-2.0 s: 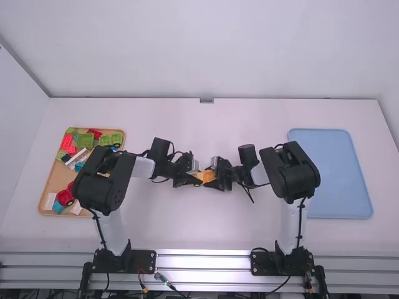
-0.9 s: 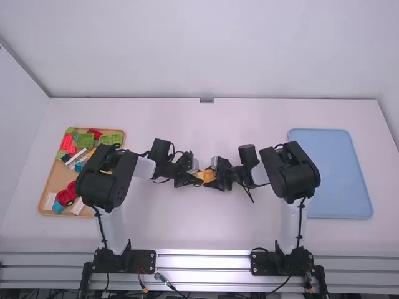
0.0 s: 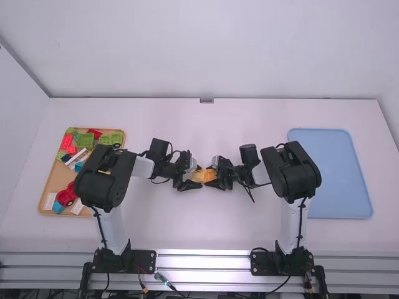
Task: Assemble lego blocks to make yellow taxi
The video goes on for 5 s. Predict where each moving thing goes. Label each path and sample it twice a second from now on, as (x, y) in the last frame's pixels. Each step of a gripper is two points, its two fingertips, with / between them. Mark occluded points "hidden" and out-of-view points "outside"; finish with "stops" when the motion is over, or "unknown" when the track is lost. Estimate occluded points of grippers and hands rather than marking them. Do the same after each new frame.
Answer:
yellow lego block: (198, 176) (198, 175) (198, 175) (198, 175) (197, 176) (190, 178) (185, 177) (181, 176) stops
robot's left gripper: (202, 170)/(202, 185) (197, 159)/(199, 179) (194, 160)/(198, 178) (197, 164)/(199, 180) (199, 170)/(200, 179) (197, 174)/(197, 179) (182, 177)/(183, 181) (179, 169)/(180, 178) (180, 170)/(181, 183) (178, 166)/(180, 180) (179, 171)/(180, 179)

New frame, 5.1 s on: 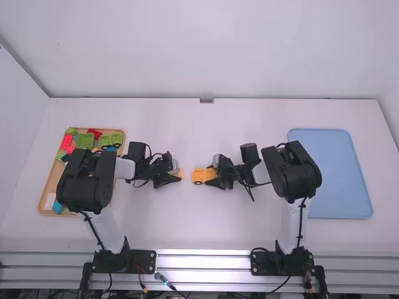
yellow lego block: (178, 175) (184, 174) (189, 173) (194, 173) (197, 174) stops
robot's left gripper: (179, 172)/(180, 178) (179, 172)/(180, 177) (189, 169)/(190, 175) (196, 170)/(197, 176) (198, 169)/(198, 175) (200, 172)/(200, 178) (200, 170)/(201, 176) (200, 171)/(200, 177) (199, 171)/(200, 176) (199, 166)/(200, 181) (200, 165)/(200, 165)

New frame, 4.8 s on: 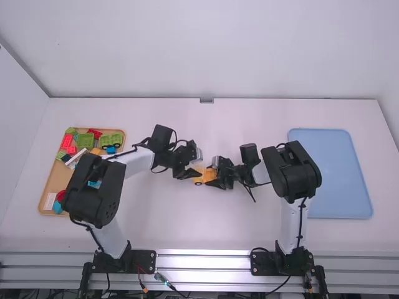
robot's left gripper: (199, 161)/(200, 175) (200, 168)/(200, 168) (201, 176)/(201, 176) (202, 174)/(202, 174) (201, 174)/(201, 174) (195, 149)/(196, 149) (162, 127)/(177, 141) (143, 127)/(164, 134) (108, 139)/(133, 140) (78, 152)/(103, 154) (85, 144)/(105, 159)
robot's right gripper: (206, 182)/(207, 169) (206, 182)/(207, 169) (206, 183)/(207, 170) (207, 182)/(208, 169) (206, 182)/(208, 169) (206, 182)/(208, 168) (206, 186)/(209, 164) (215, 185)/(221, 164) (226, 174)/(236, 154) (229, 169)/(241, 149) (231, 165)/(245, 146)

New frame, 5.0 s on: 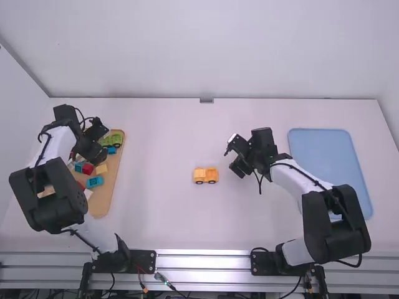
yellow lego block: (102, 169) (102, 169) hidden hidden hidden (102, 158) (138, 157) (174, 157) (207, 160) (228, 175) (228, 176)
robot's left gripper: (85, 144)/(105, 159) (95, 154)/(104, 171) (100, 159)/(104, 175) (102, 164)/(105, 174) (102, 166)/(104, 171) (103, 155)/(106, 159) (132, 138)/(136, 141) (180, 143)/(183, 147) (210, 152)/(211, 158) (230, 168)/(230, 174) (228, 171)/(228, 177)
robot's right gripper: (231, 165)/(245, 146) (228, 164)/(243, 145) (228, 163)/(243, 144) (227, 164)/(242, 145) (224, 165)/(239, 146) (225, 165)/(239, 146) (226, 155)/(245, 138) (246, 150)/(269, 139) (271, 161)/(300, 155) (284, 167)/(312, 164) (278, 167)/(304, 160)

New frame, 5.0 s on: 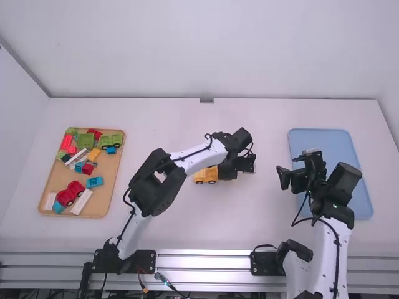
robot's left gripper: (228, 171)/(228, 177) (235, 169)/(235, 175) (234, 169)/(235, 182) (234, 155)/(235, 177) (197, 127)/(202, 145) (188, 128)/(194, 147) (179, 142)/(182, 167) (178, 148)/(180, 173) stops
robot's right gripper: (278, 167)/(304, 160) (275, 165)/(301, 157) (275, 165)/(301, 157) (274, 165)/(300, 156) (257, 162)/(281, 150) (237, 156)/(254, 138) (237, 177)/(241, 154) (237, 186)/(235, 165) (235, 184)/(234, 167) (231, 184)/(230, 167) (233, 180)/(233, 171)

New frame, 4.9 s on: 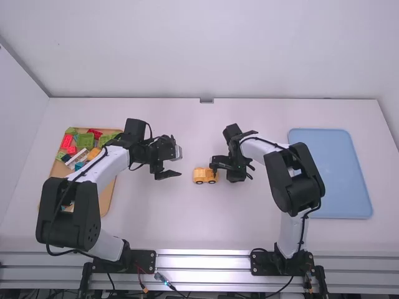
yellow lego block: hidden hidden (233, 173) (243, 171) (240, 173) (236, 172) hidden hidden (233, 168) stops
robot's left gripper: (178, 148)/(180, 173) (178, 148)/(180, 173) (179, 138)/(181, 164) stops
robot's right gripper: (232, 181)/(232, 170) (233, 178)/(233, 173) (230, 175)/(234, 172) (240, 169)/(245, 172) (240, 171)/(242, 176) (237, 168)/(239, 173) (233, 164)/(234, 170) (230, 157)/(234, 179) (235, 152)/(242, 173) (225, 139)/(246, 147) (236, 138)/(257, 134)

